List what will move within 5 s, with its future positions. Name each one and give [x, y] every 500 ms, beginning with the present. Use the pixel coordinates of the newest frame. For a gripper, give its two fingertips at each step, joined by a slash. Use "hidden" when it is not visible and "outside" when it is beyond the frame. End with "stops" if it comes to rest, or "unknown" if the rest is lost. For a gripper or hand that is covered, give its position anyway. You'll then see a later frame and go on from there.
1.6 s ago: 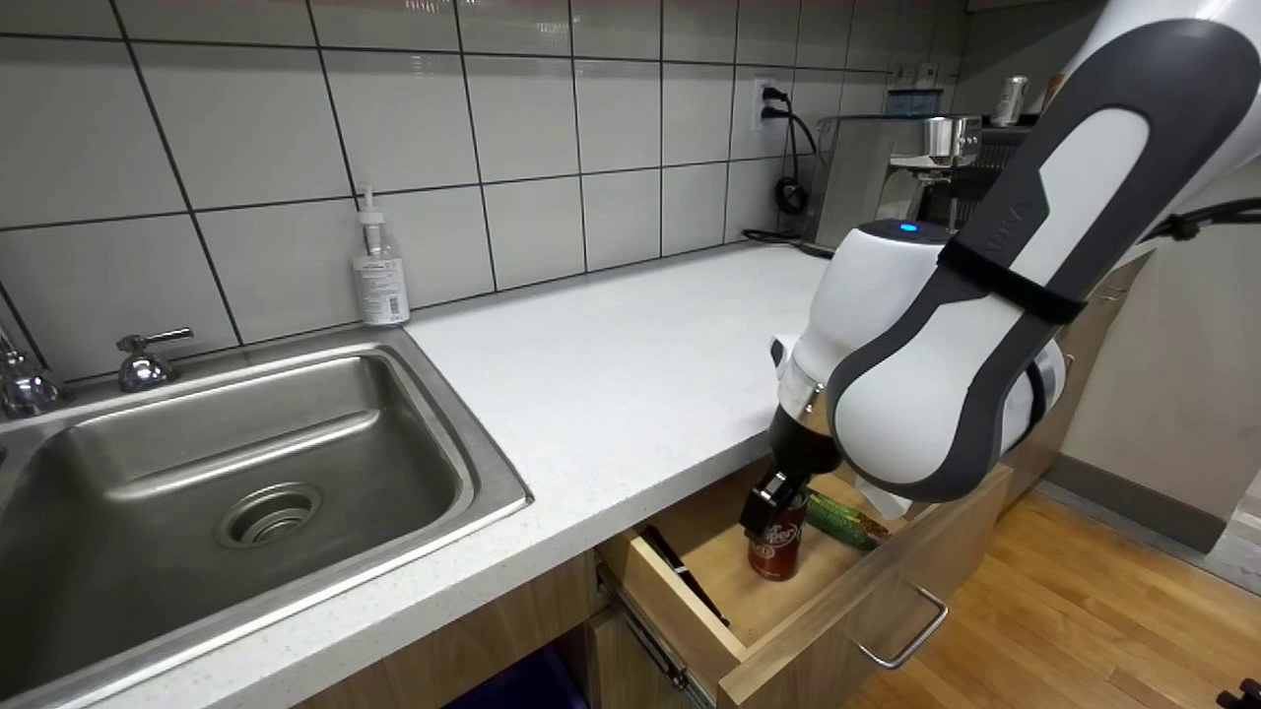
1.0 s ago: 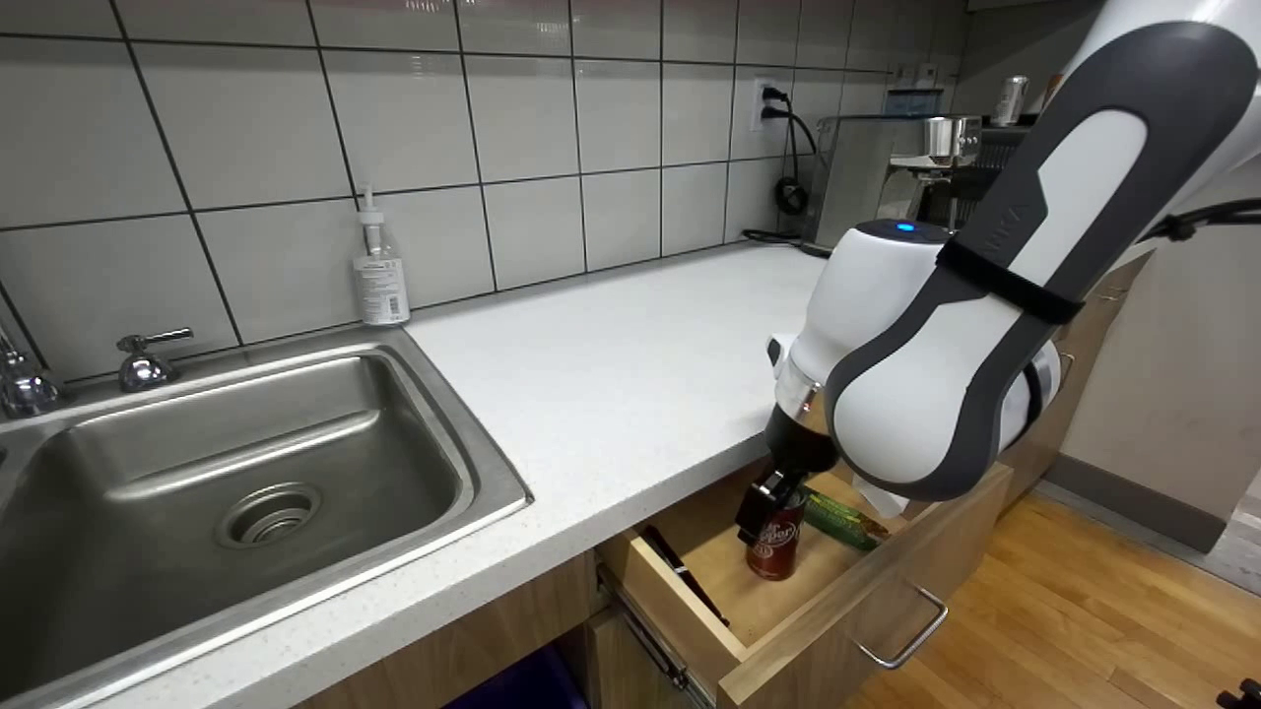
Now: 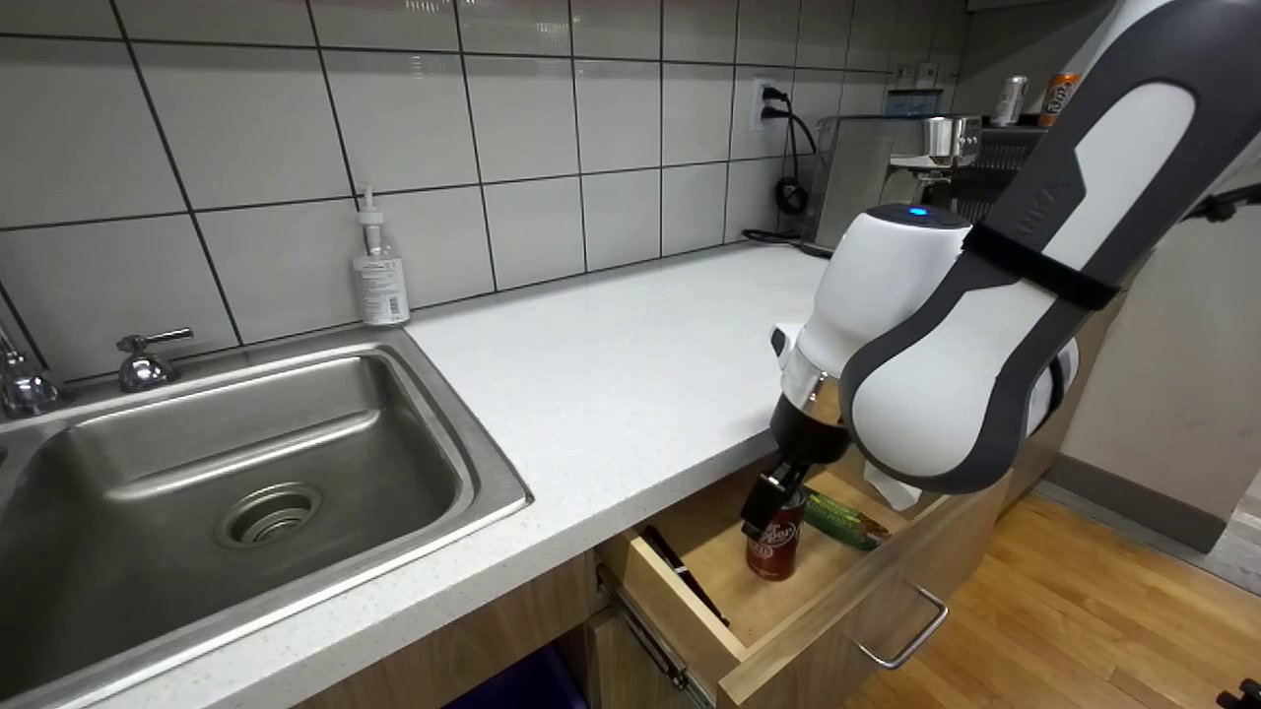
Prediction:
gripper: [784, 486]/[753, 534] [800, 486]/[770, 536] [818, 488]/[789, 540] [842, 487]/[812, 540] [843, 491]/[814, 544] [843, 494]/[813, 547] [837, 502]/[802, 554] [861, 505]/[822, 552] [878, 513]/[838, 557] [900, 523]/[864, 572] [925, 533]/[894, 589]

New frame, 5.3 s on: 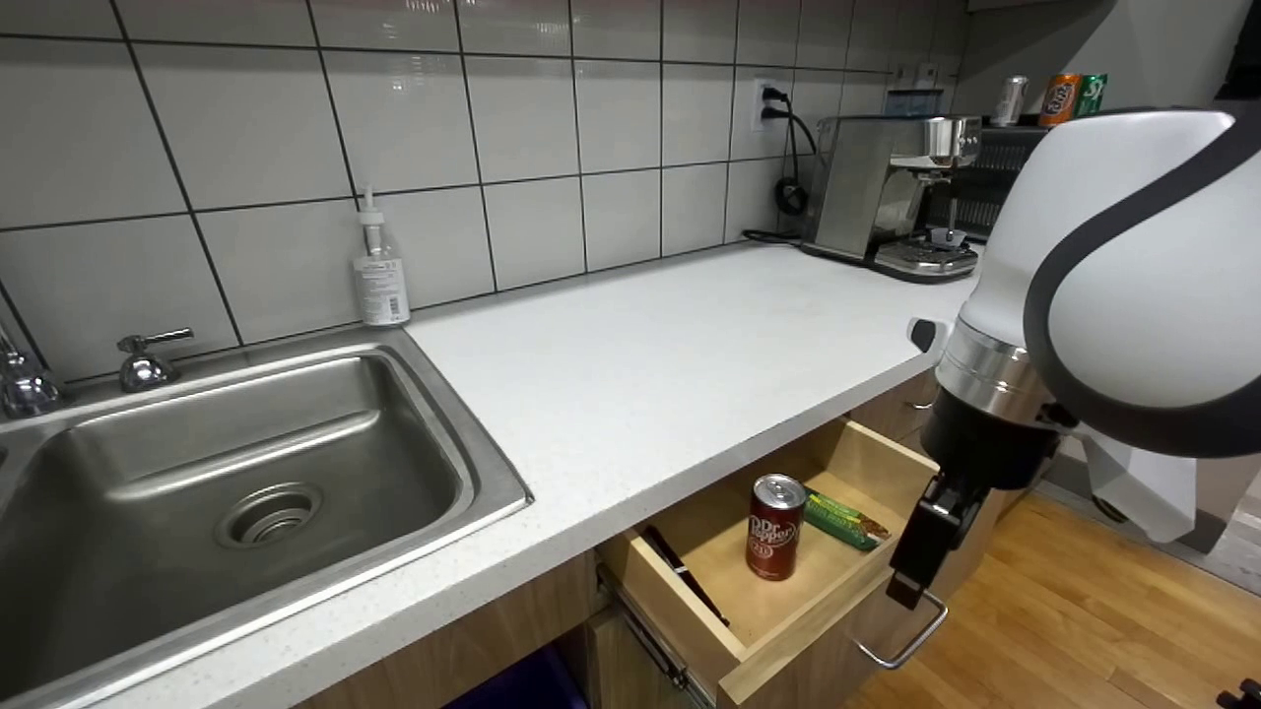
red Dr Pepper can: [774, 528] [774, 528] [774, 528] [772, 526] [770, 525] [767, 522] [758, 515] [750, 509] [745, 507] [741, 503] [737, 500]
wooden drawer with metal handle: [810, 573] [810, 573] [810, 573] [807, 572] [804, 570] [800, 568] [789, 564] [779, 561] [773, 558] [767, 555] [760, 552]
green snack packet: [841, 520] [841, 520] [841, 520] [839, 519] [837, 517] [833, 515] [823, 509] [813, 504] [807, 501] [800, 497] [794, 492]
black knife: [682, 571] [682, 571] [682, 571] [680, 570] [679, 568] [676, 566] [668, 557] [661, 551] [657, 546] [652, 541] [647, 536]
gripper: [932, 541]/[903, 599] [943, 556]/[917, 617] [953, 571]/[935, 639] [950, 578]/[930, 645] [930, 569]/[906, 634] [916, 562]/[891, 625] [903, 551]/[871, 609] [892, 540]/[852, 590] [890, 534]/[845, 580] [879, 523]/[832, 565] [868, 514]/[821, 556]

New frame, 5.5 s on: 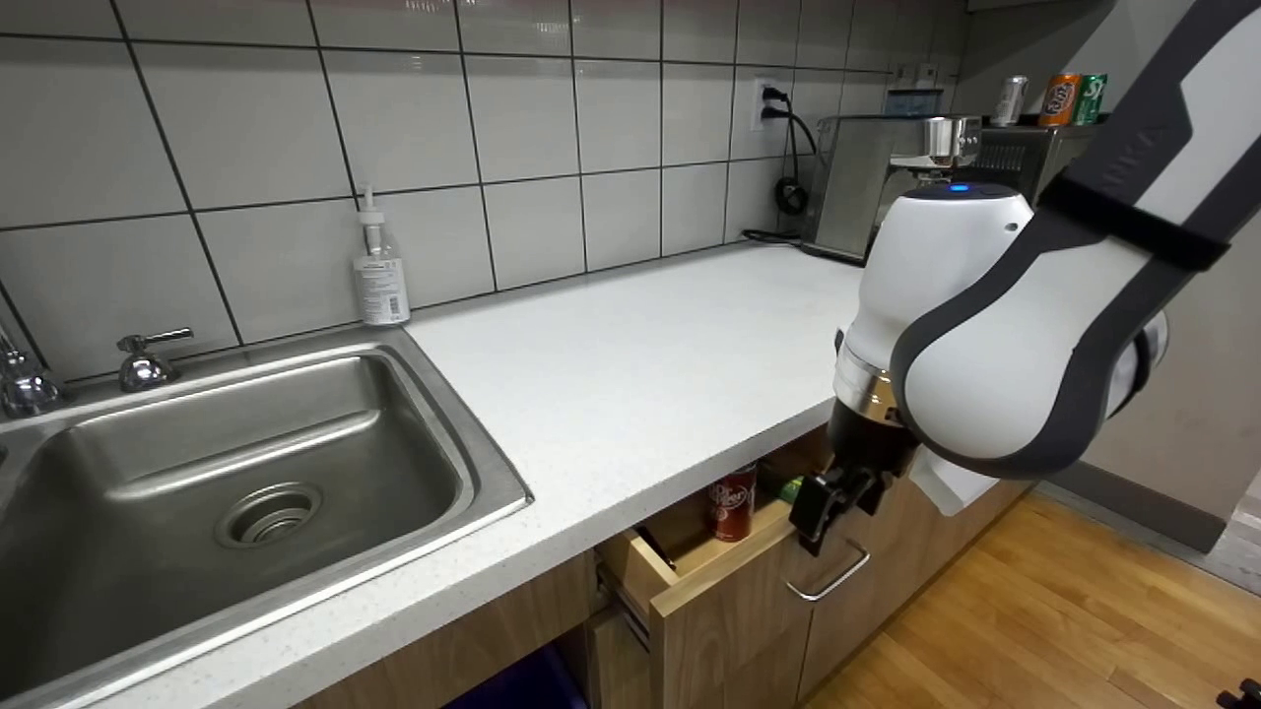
gripper: [860, 509]/[813, 549] [851, 503]/[803, 541] [845, 499]/[798, 537] [846, 501]/[799, 539] [859, 511]/[811, 551] [865, 480]/[816, 519] [868, 423]/[817, 457] [860, 414]/[809, 448] [854, 406]/[805, 439] [853, 388]/[803, 419] [853, 389]/[804, 419]

